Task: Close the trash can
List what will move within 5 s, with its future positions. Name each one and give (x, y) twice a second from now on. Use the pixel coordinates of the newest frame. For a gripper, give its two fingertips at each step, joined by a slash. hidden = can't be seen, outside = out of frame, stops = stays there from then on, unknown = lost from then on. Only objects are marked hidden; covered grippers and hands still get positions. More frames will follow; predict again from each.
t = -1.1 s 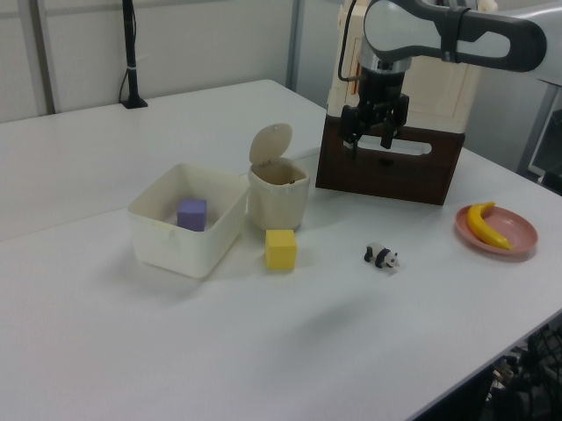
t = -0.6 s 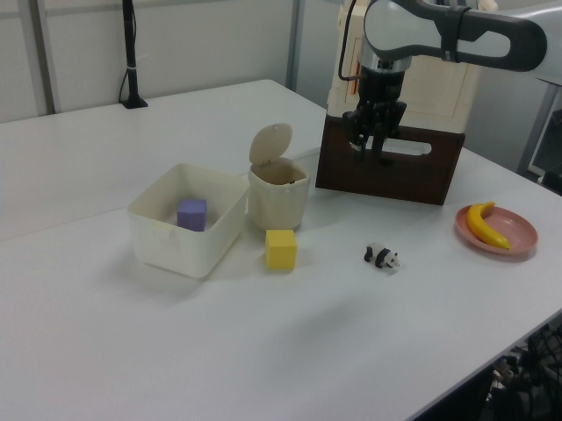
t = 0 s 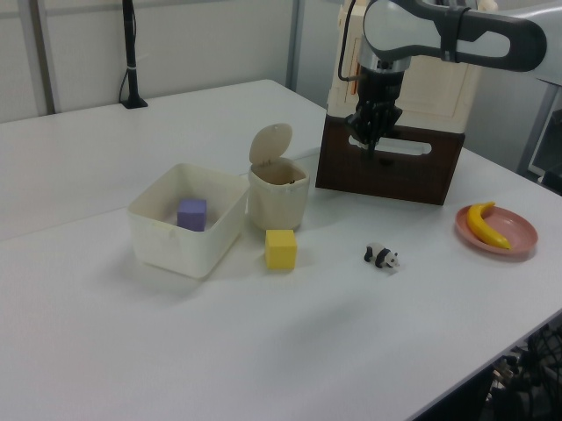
cream trash can lid: (270, 144) (270, 144) (270, 144) (270, 144) (270, 144) (270, 144) (270, 144) (275, 149) (278, 164) (278, 171) (278, 171)
gripper: (366, 158)/(366, 158) (356, 149)/(356, 149) (328, 126)/(327, 126) (300, 100)/(300, 100) (282, 101)/(282, 101) (268, 116)/(267, 116) (270, 118)/(270, 118) (281, 138)/(281, 138) (291, 160)/(291, 160) (290, 174)/(290, 174) (295, 168)/(294, 168)

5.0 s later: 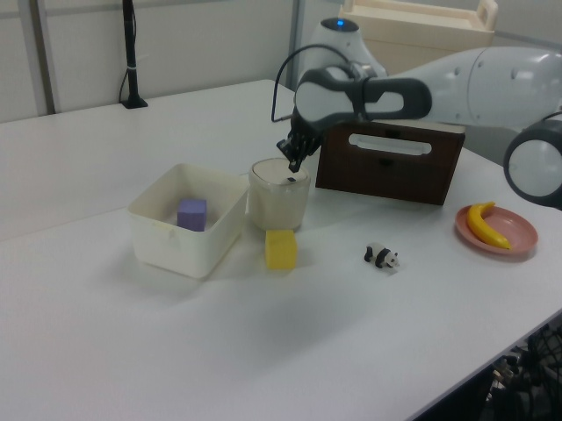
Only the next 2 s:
gripper: (294, 170)/(293, 170) (322, 159)/(321, 160) (352, 149)/(345, 151) (373, 138)/(341, 148) (380, 134)/(347, 144)

